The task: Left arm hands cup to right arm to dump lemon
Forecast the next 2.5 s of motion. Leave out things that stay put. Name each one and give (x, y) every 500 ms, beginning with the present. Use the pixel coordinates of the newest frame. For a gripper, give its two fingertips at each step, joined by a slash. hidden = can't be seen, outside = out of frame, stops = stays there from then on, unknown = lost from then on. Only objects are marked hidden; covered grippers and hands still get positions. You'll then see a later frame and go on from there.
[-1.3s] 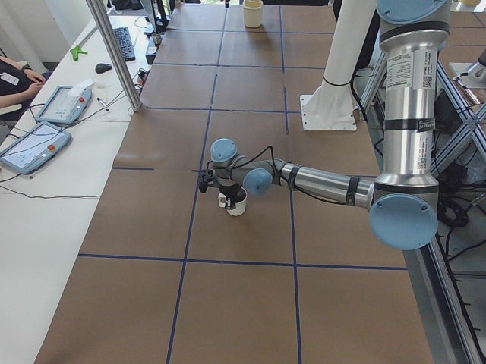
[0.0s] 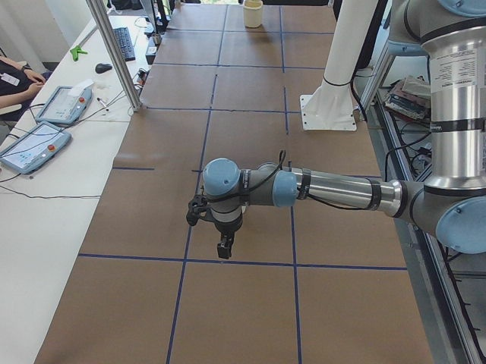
robot's left gripper: (228, 254)/(235, 229) (237, 263)/(243, 235) (243, 267)/(248, 239) stops
robot's right gripper: (240, 3)/outside (248, 4)/outside stops

